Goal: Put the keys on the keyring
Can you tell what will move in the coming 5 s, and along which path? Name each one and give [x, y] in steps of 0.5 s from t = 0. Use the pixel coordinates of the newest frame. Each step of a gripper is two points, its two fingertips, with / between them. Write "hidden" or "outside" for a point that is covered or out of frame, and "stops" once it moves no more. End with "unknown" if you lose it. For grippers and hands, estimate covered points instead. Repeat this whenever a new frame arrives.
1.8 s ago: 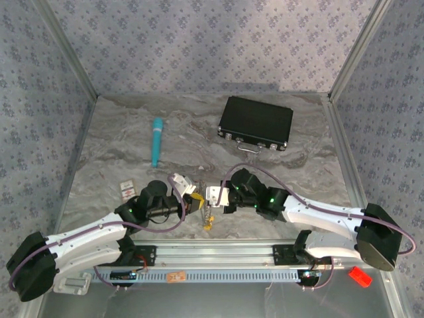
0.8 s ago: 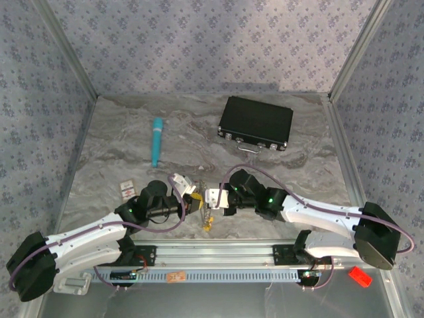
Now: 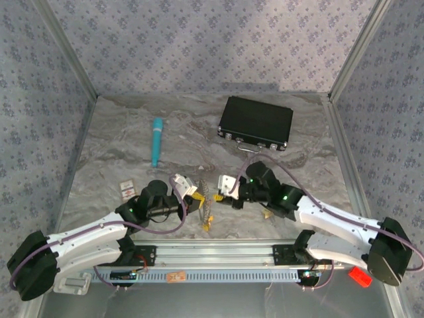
robot's right gripper: [213, 196]/[214, 189] [211, 199]/[212, 194] [208, 201]/[209, 197] [207, 200]/[207, 200] [206, 201]/[206, 201] [206, 201]/[206, 201] [207, 203]/[208, 197] [205, 201]/[205, 199] [205, 203]/[205, 203] [206, 206]/[206, 205] [211, 207]/[213, 200]

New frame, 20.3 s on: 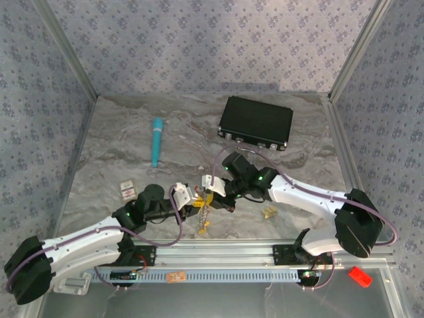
robot's right gripper: [207, 204]/[207, 204] [208, 204]/[209, 197] [206, 202]/[207, 199] [208, 200]/[208, 200] [207, 204]/[207, 203] [207, 204]/[207, 199] [207, 203]/[208, 197] [205, 201]/[205, 201] [207, 203]/[207, 203] [208, 202]/[209, 196] [211, 203]/[211, 196]

